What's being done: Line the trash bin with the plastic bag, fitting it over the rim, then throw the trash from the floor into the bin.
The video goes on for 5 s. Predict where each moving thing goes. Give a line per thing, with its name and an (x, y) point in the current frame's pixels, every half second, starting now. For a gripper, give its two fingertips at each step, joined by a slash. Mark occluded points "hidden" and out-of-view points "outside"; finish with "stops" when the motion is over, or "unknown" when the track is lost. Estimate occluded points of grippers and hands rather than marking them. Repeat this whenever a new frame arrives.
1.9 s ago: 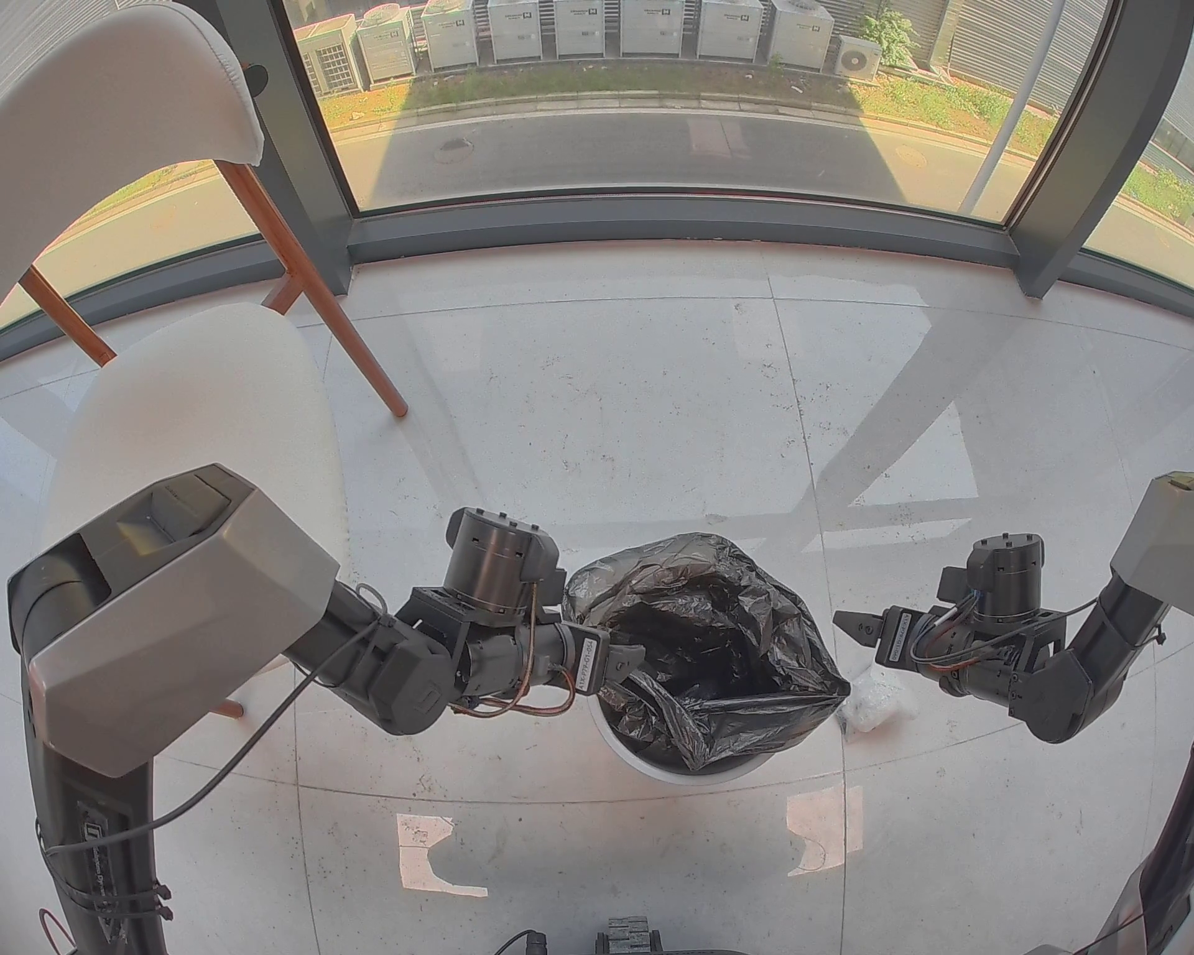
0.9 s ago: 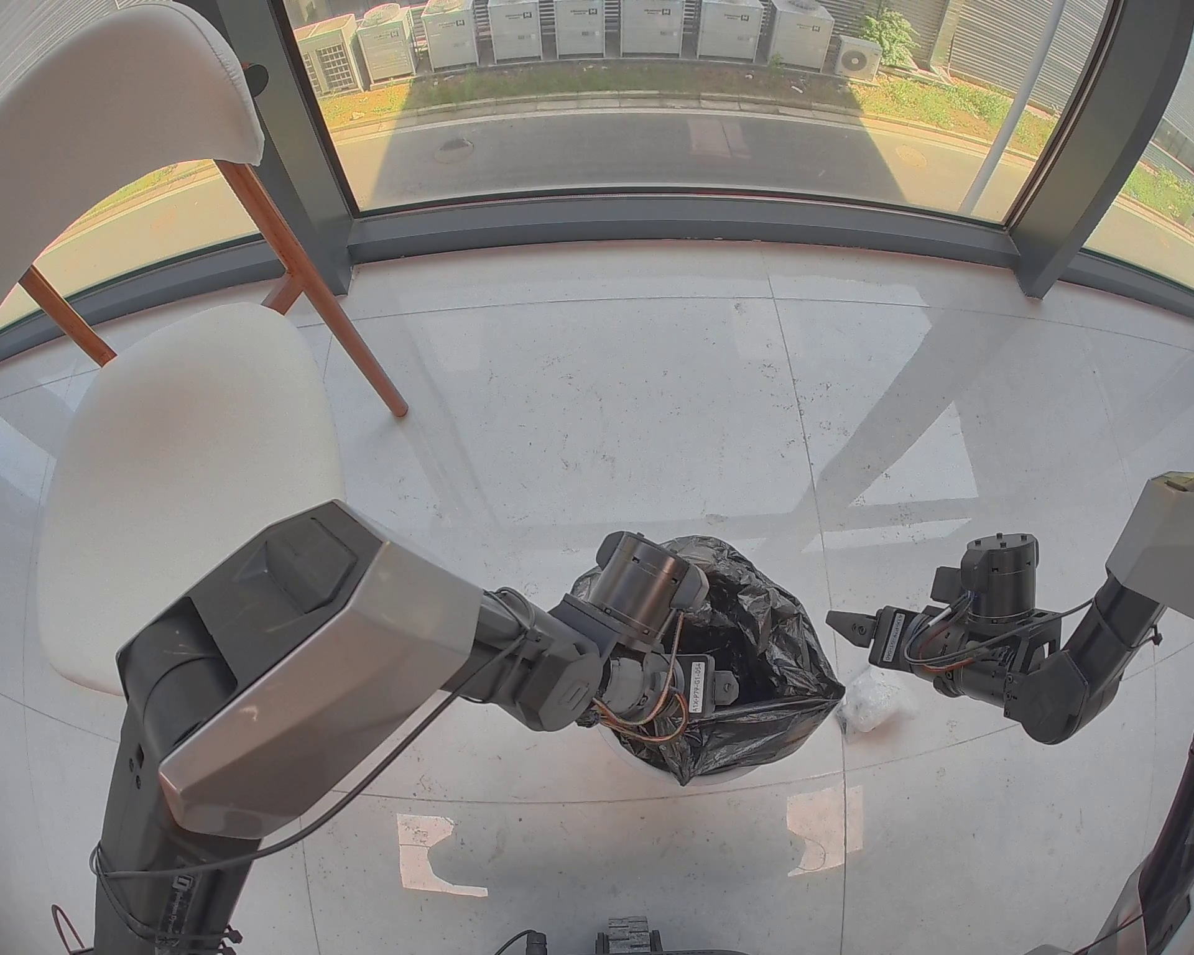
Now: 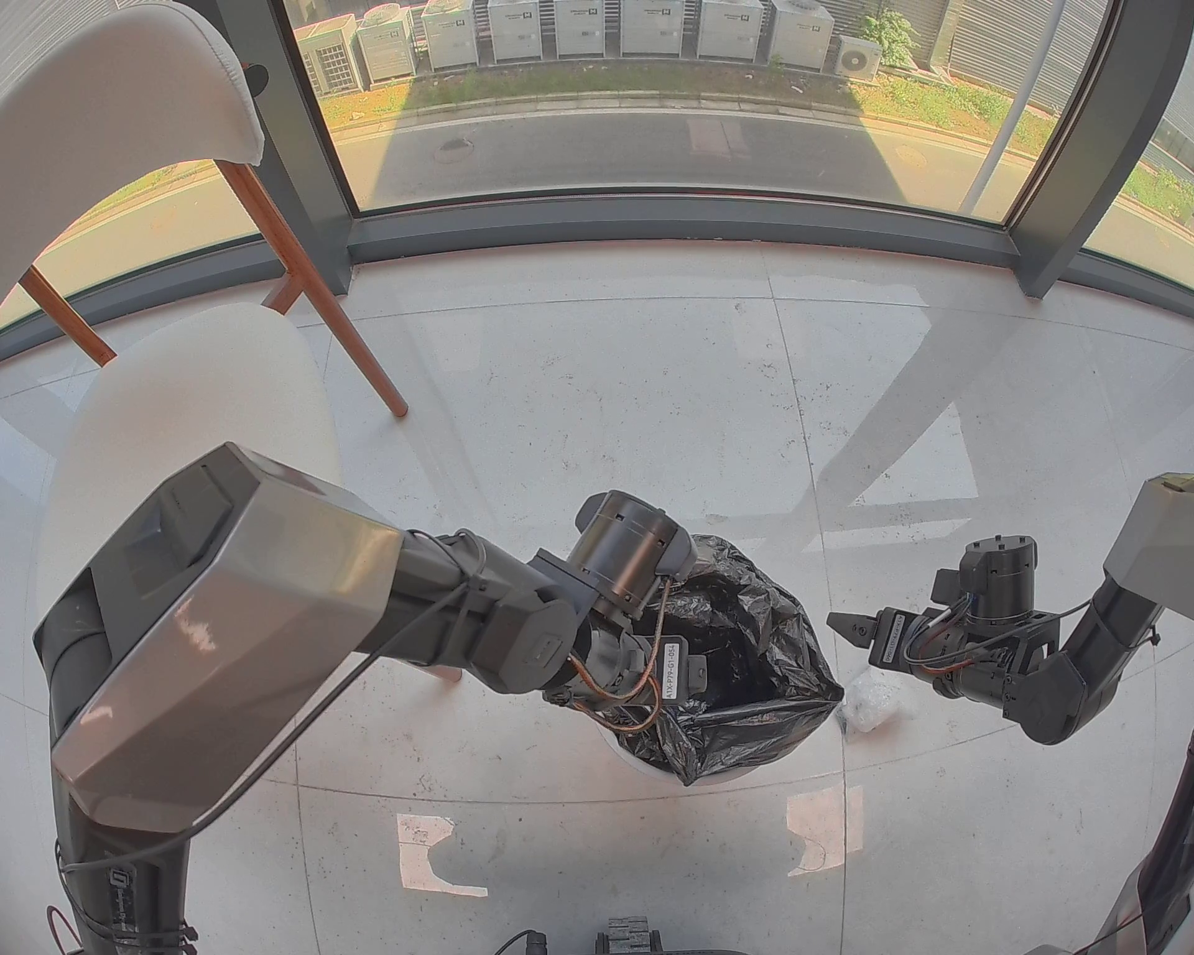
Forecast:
black plastic bag: (701, 658) (701, 658) (701, 658) (701, 661) (699, 666) (698, 671) (698, 671) (698, 661) (696, 617) (693, 588) (692, 586)
crumpled white trash: (871, 701) (871, 701) (871, 701) (871, 701) (871, 701) (871, 701) (871, 701) (871, 695) (869, 659) (866, 635) (866, 632)
robot's left gripper: (590, 680)/(694, 681) (607, 695)/(706, 689) (609, 707)/(704, 702) (647, 721)/(651, 721) (600, 750)/(604, 750) (580, 752)/(641, 753) (539, 775)/(644, 780) (518, 735)/(625, 733) (532, 692)/(639, 684) (596, 681)/(699, 669) (598, 678)/(696, 666)
robot's right gripper: (833, 622)/(900, 638) (829, 607)/(895, 625) (827, 615)/(893, 631) (826, 611)/(892, 631) (826, 610)/(892, 630) (826, 613)/(892, 633) (831, 636)/(897, 654) (840, 643)/(906, 662) (842, 647)/(908, 665) stops

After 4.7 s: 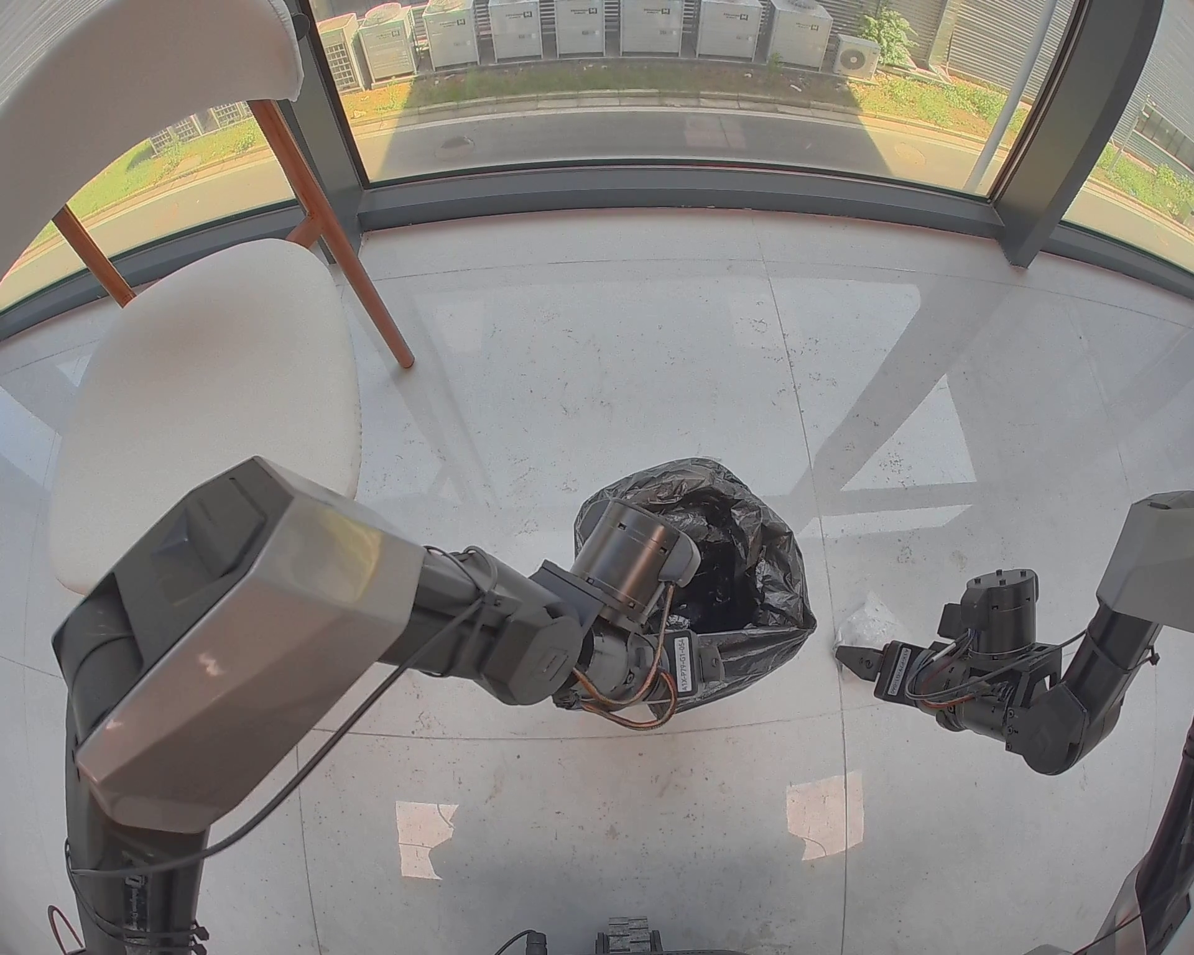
black plastic bag: (692, 586) (692, 586) (692, 586) (690, 591) (684, 599) (686, 605) (687, 606) (684, 605) (684, 604) (685, 604) (686, 620)
robot's left gripper: (611, 687)/(713, 673) (583, 663)/(679, 649) (576, 645)/(668, 630) (601, 662)/(605, 661) (569, 690)/(573, 689) (533, 716)/(631, 713) (542, 692)/(638, 686) (477, 696)/(566, 685) (510, 636)/(604, 618) (489, 579)/(601, 550) (450, 520)/(560, 490)
robot's right gripper: (842, 655)/(909, 673) (839, 656)/(907, 673) (840, 655)/(907, 673) (841, 657)/(908, 674) (841, 657)/(908, 674) (842, 657)/(910, 674) (842, 661)/(910, 678) (843, 662)/(911, 679) (876, 609)/(937, 636) (876, 610)/(936, 627) (887, 625)/(945, 633)

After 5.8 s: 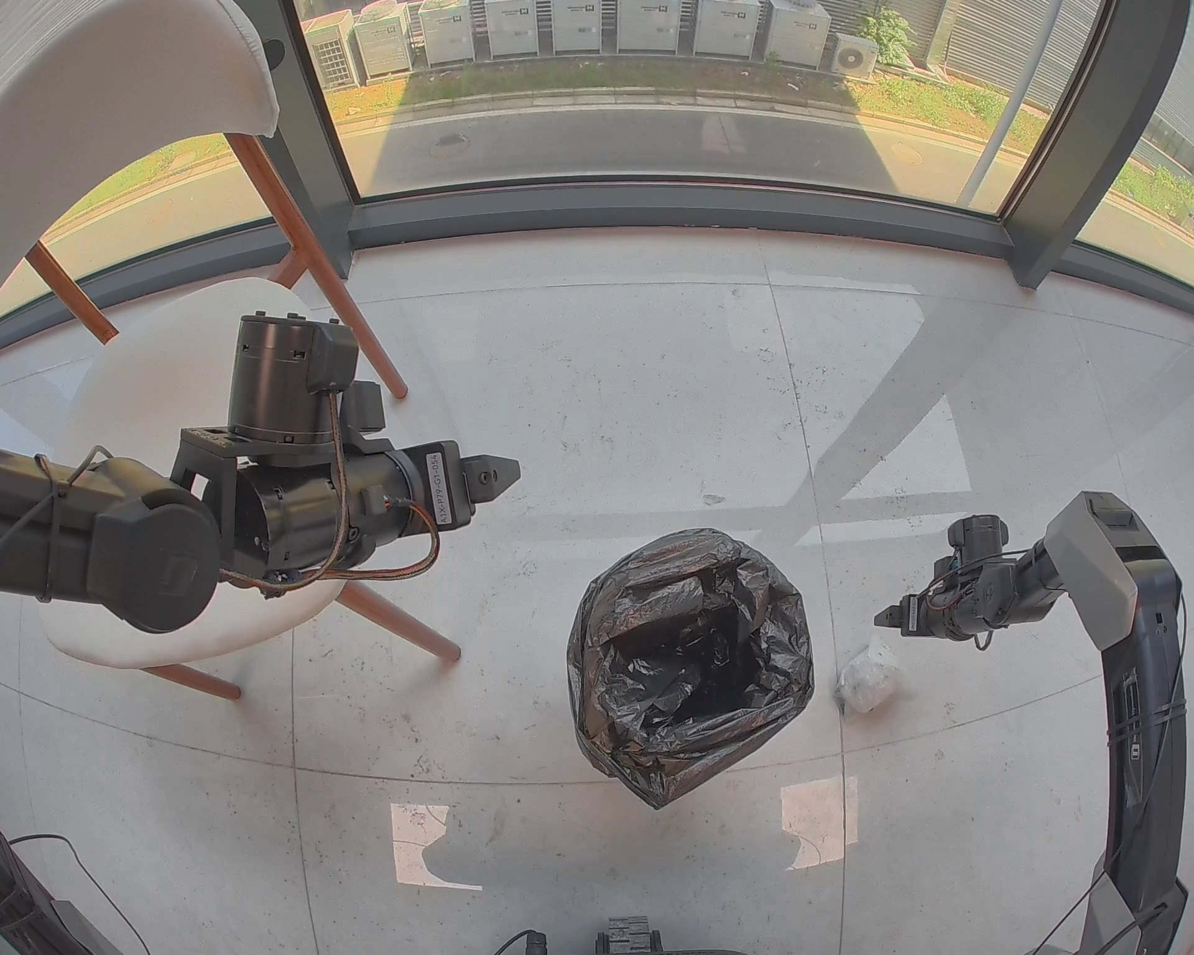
black plastic bag: (688, 662) (688, 670) (688, 677) (688, 683) (688, 688) (688, 685) (687, 654) (684, 608) (684, 600) (683, 591) (683, 589)
crumpled white trash: (869, 679) (869, 686) (869, 694) (869, 699) (870, 704) (871, 702) (869, 679) (865, 648) (863, 649) (860, 651) (877, 618)
robot's left gripper: (401, 490)/(509, 471) (400, 466)/(506, 437) (368, 447)/(469, 409) (361, 432)/(461, 391) (366, 422)/(467, 381) (367, 428)/(467, 387) (368, 431)/(466, 386) stops
robot's right gripper: (881, 623)/(937, 626) (869, 652)/(924, 651) (862, 715)/(916, 713) (871, 780)/(926, 776) (954, 750)/(1011, 752) (926, 709)/(980, 703) (887, 640)/(942, 630) (861, 615)/(916, 606) (854, 616)/(907, 606) (851, 640)/(902, 630) (875, 650)/(890, 647)

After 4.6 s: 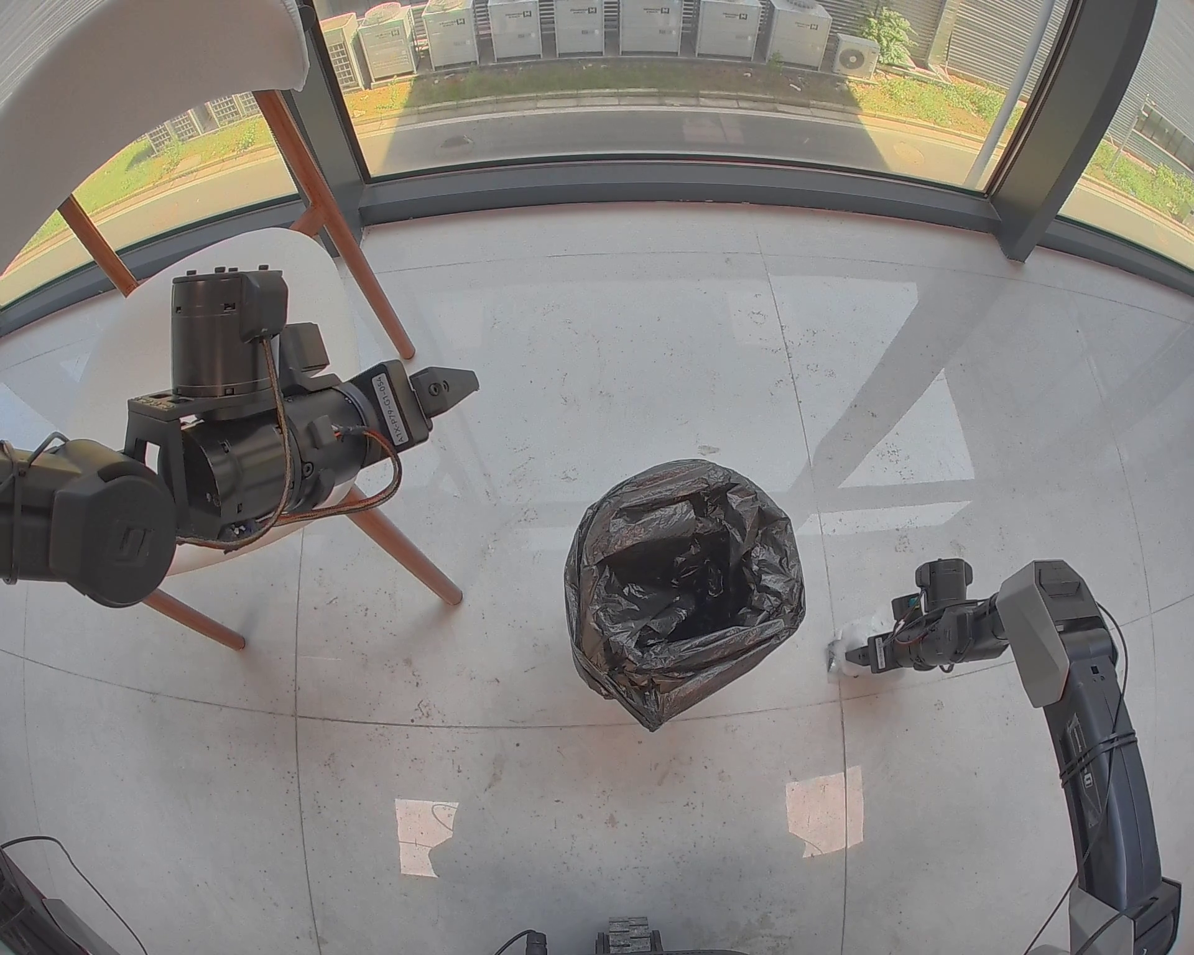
crumpled white trash: (860, 651) (882, 605) (882, 468) (820, 475) (744, 523) (677, 562) stops
robot's left gripper: (368, 429)/(466, 383) (368, 419)/(466, 372) (372, 421)/(470, 375) (378, 432)/(479, 401) (381, 425)/(480, 388) (389, 408)/(490, 370) (320, 314)/(419, 259) (166, 352)/(249, 289) (56, 567)/(121, 529) (65, 806)/(134, 818) (87, 815)/(174, 866)
robot's right gripper: (854, 655)/(898, 645) (880, 629)/(895, 626) (895, 470)/(910, 467) (762, 457)/(780, 453) (676, 550)/(695, 543) (670, 577)/(698, 566) (711, 544)/(783, 519) (936, 504)/(1015, 482) (1158, 633)/outside (1141, 772)/outside (1131, 793)/(1193, 754)

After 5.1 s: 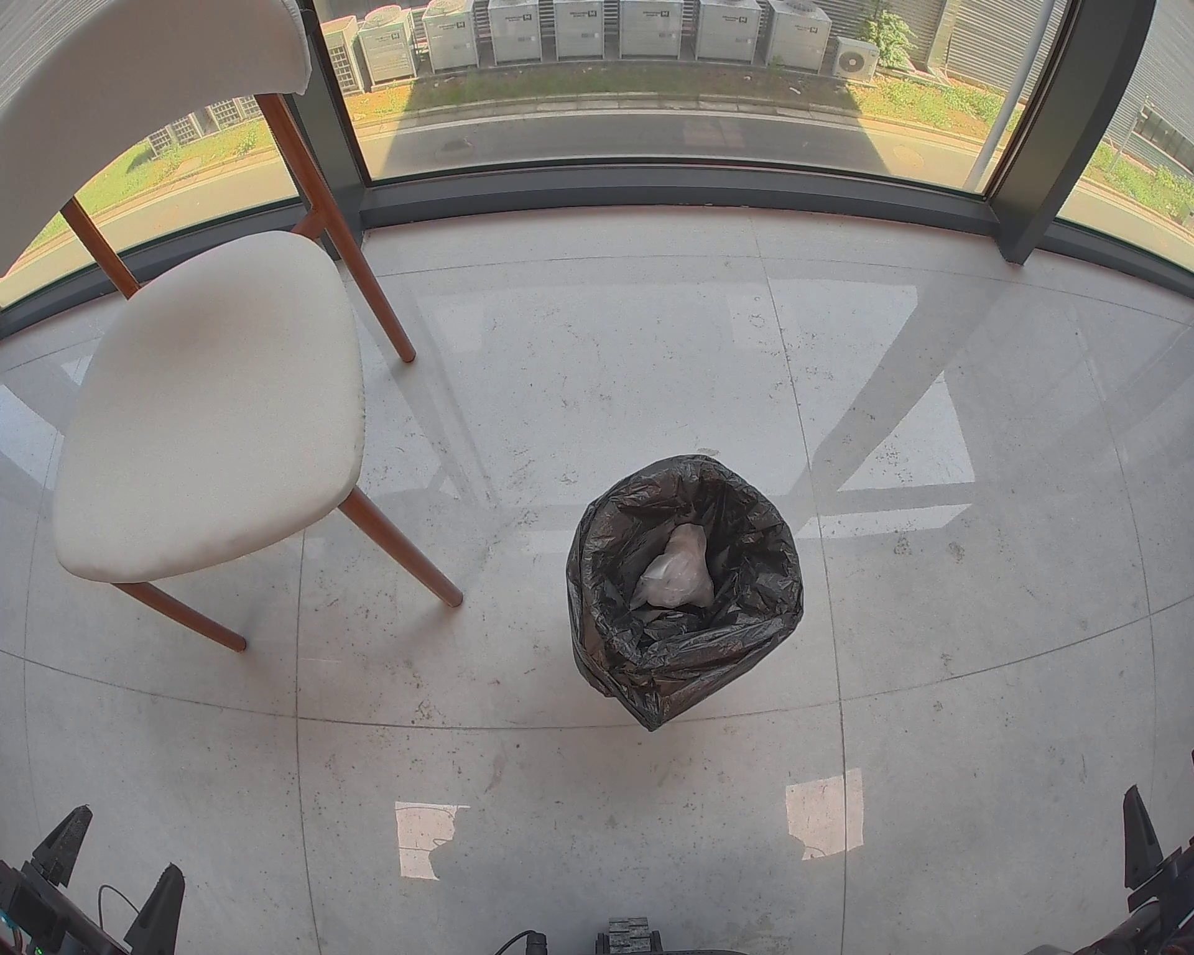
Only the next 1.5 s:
robot's left gripper: (87, 812)/(173, 864) (39, 801)/(117, 820) (66, 809)/(154, 854) (62, 807)/(149, 853)

